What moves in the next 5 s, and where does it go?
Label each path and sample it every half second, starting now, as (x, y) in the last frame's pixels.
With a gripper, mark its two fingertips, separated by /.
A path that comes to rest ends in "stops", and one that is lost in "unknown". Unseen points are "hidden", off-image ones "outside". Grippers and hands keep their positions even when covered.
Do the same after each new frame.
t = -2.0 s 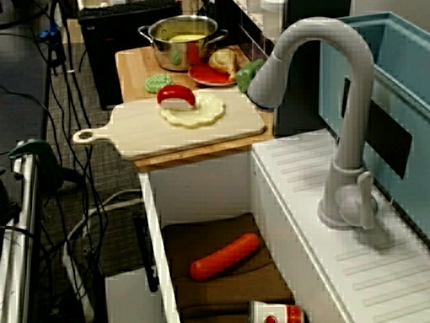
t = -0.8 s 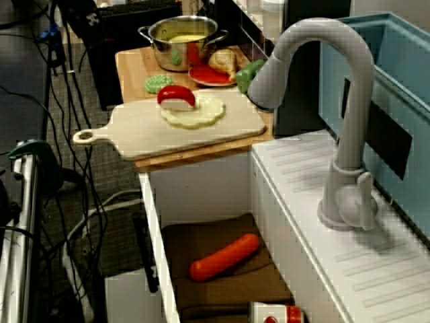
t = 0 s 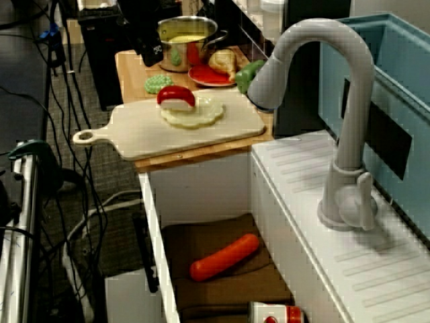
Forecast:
black robot gripper: (155, 64)/(142, 50) (162, 65)/(153, 50) (170, 65)/(164, 50) (170, 72)/(165, 57) (170, 80)/(166, 63) (170, 86)/(167, 70) (170, 92)/(167, 75) (171, 98)/(167, 79) (173, 98)/(169, 79) (174, 103)/(170, 84) (177, 106)/(174, 94)

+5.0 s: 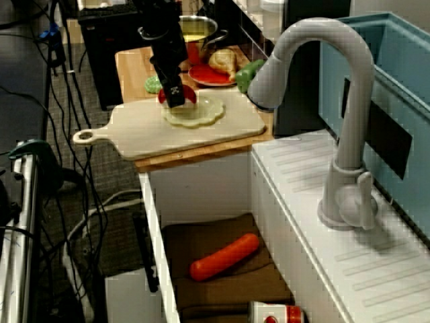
red and white toy sushi: (177, 97) (177, 96) (169, 89) (153, 74) (133, 79) (127, 83) (128, 82) (124, 93) (123, 103) (129, 105) (130, 108)
black robot gripper: (177, 106)/(174, 94) (177, 104)/(174, 93) (168, 97)/(165, 86) (152, 82)/(148, 72) (130, 87)/(127, 76) (124, 91)/(121, 81) (125, 91)/(122, 80) (121, 101)/(118, 90) (120, 111)/(118, 99) (125, 113)/(123, 101) (129, 108)/(123, 93)

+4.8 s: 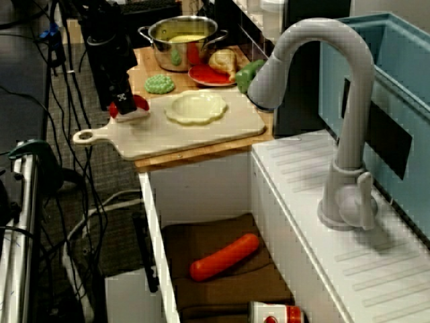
black robot gripper: (128, 112)/(124, 98) (130, 102)/(122, 87) (131, 92)/(121, 76) (141, 80)/(125, 66) (146, 76)/(125, 65) (155, 64)/(130, 56) (155, 52)/(126, 47) (152, 43)/(119, 42) (148, 46)/(114, 44) (147, 49)/(112, 47) (143, 56)/(109, 54)

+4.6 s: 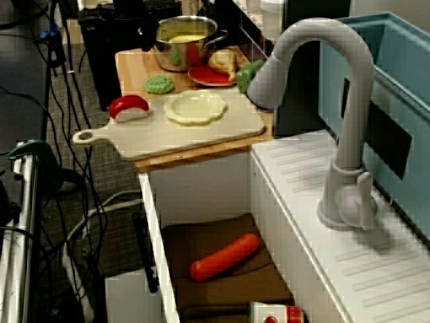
bumpy green toy gourd: (159, 84) (159, 84) (159, 84) (159, 84) (159, 84) (159, 84) (159, 84) (160, 84) (166, 84) (168, 84) (174, 83)
black robot gripper: (146, 50)/(112, 48) (142, 58)/(108, 55) (138, 65)/(105, 62) (134, 73)/(102, 69) (134, 81)/(103, 76) (133, 87)/(110, 84) (132, 83)/(126, 82) (143, 79)/(138, 78) (150, 79)/(146, 79) (149, 82)/(145, 82) (157, 87)/(152, 87)

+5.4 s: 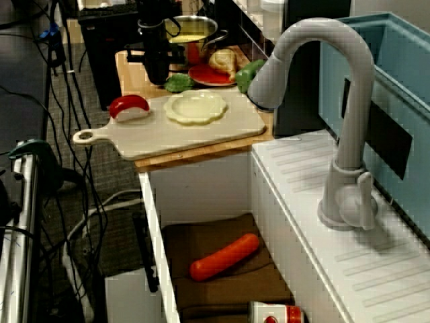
black robot gripper: (161, 84)/(156, 83) (164, 84)/(156, 84) (166, 78)/(150, 78) (166, 67)/(137, 67) (166, 71)/(141, 69) (160, 74)/(139, 71) (154, 78)/(136, 72) (136, 86)/(122, 75) (121, 96)/(112, 80) (121, 99)/(114, 82) (119, 109)/(114, 89)

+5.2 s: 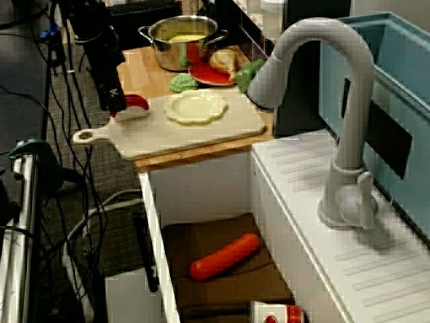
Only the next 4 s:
red and white toy sushi: (130, 108) (130, 108) (128, 106) (136, 92) (150, 84) (174, 85) (181, 90) (181, 102) (181, 102)
black robot gripper: (118, 112)/(114, 92) (124, 115)/(119, 95) (126, 114)/(123, 102) (134, 99)/(130, 89) (149, 90)/(143, 81) (173, 91)/(166, 83) (182, 91)/(170, 82) (181, 90)/(163, 81) (177, 89)/(159, 80)

